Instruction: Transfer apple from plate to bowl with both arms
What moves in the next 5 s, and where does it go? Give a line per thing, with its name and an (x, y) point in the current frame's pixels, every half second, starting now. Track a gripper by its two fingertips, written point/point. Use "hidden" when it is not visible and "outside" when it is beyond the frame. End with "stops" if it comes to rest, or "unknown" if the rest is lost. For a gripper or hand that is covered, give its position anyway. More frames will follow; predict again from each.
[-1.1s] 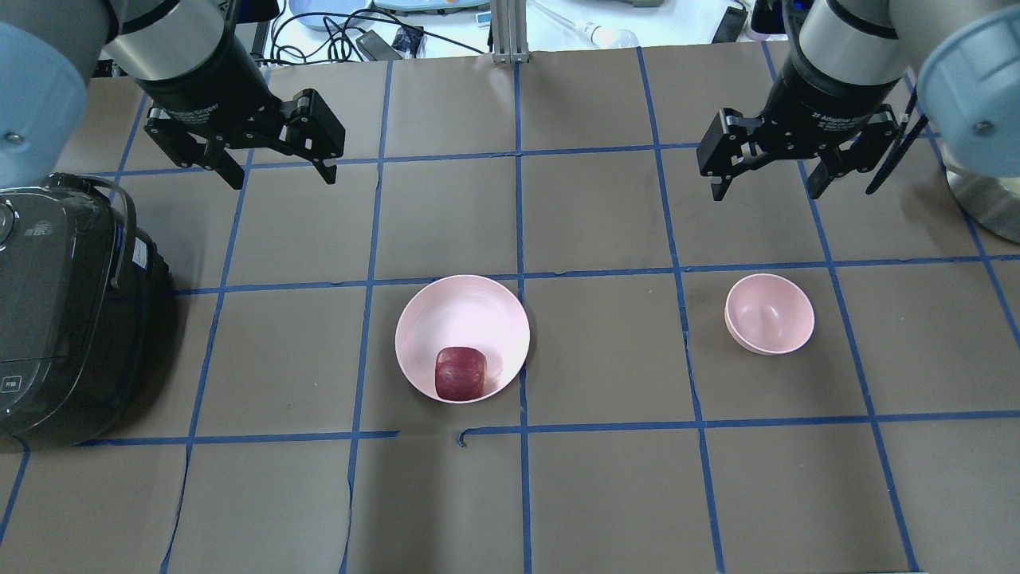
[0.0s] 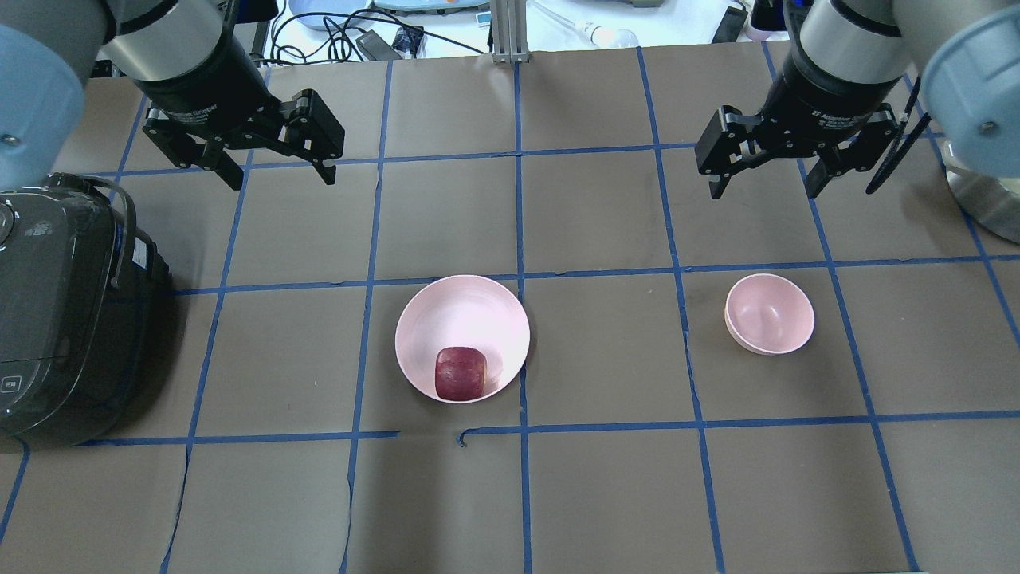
red apple: (459, 373) (459, 373) (459, 373) (459, 373) (459, 373) (459, 373) (459, 373) (459, 375) (461, 364) (467, 320) (475, 256)
robot's left gripper: (245, 183)/(330, 177) (245, 184)/(329, 179) (257, 185)/(341, 179) (337, 224)/(420, 219) (401, 289)/(476, 281) (421, 334)/(487, 329) (427, 346)/(489, 344) (432, 357)/(490, 359) (442, 361)/(488, 361) (449, 306)/(496, 305) (453, 244)/(503, 241)
robot's right gripper: (719, 190)/(806, 190) (718, 190)/(805, 189) (719, 189)/(807, 189) (719, 190)/(806, 190) (721, 192)/(808, 191) (769, 193)/(848, 190) (820, 231)/(887, 230) (792, 280)/(852, 279) (779, 296)/(832, 297) (780, 312)/(816, 313) (797, 317)/(800, 317)

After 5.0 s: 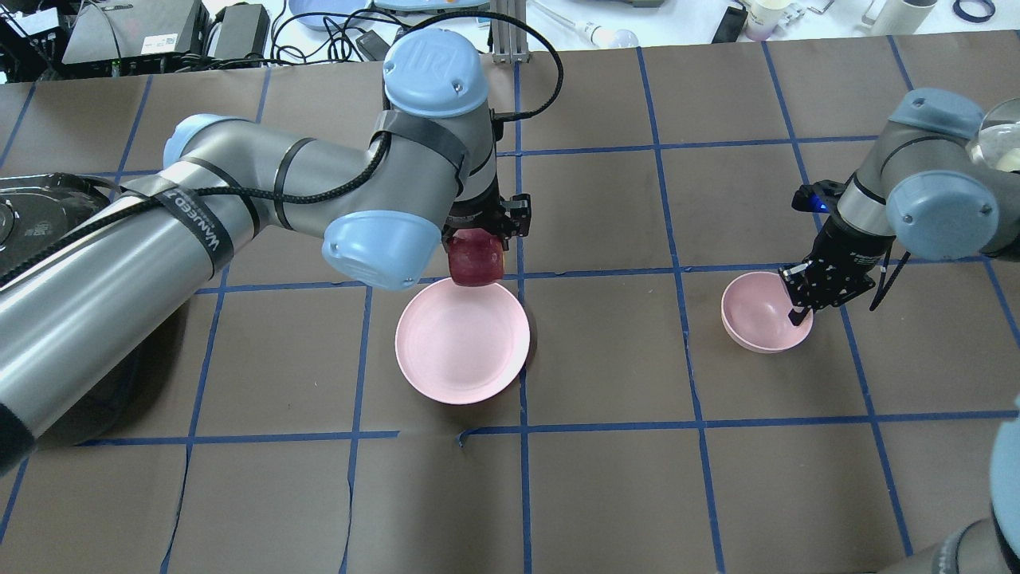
red apple: (475, 257) (475, 247) (476, 249) (482, 253) (519, 272) (570, 296) (593, 319) (594, 328) stops
small pink bowl: (765, 311) (709, 295) (635, 302) (597, 317) stops
robot's left gripper: (453, 246)/(503, 243) (452, 237)/(503, 233) (452, 238)/(503, 234) (455, 245)/(505, 238) (482, 257)/(531, 245) (539, 285)/(586, 272) (565, 312)/(610, 299) (565, 319)/(608, 308) (560, 309)/(616, 295) (539, 280)/(606, 265) (463, 259)/(543, 252)
robot's right gripper: (797, 318)/(800, 318) (744, 302)/(747, 303) (658, 306)/(662, 307) (631, 328)/(634, 328) (621, 309)/(653, 310) (686, 241)/(750, 243) (733, 198)/(805, 200) (742, 183)/(818, 185) (729, 171)/(810, 173) (704, 162)/(788, 171) (708, 163)/(794, 171)

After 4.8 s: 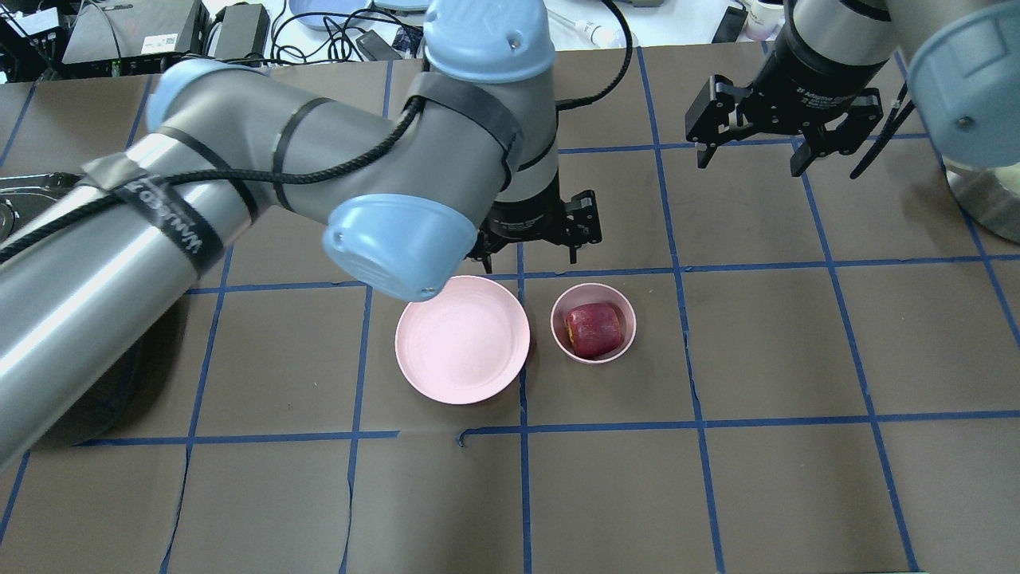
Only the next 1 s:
robot's left gripper: (495, 266)/(571, 256) (383, 240)/(470, 239) (261, 199)/(347, 192)

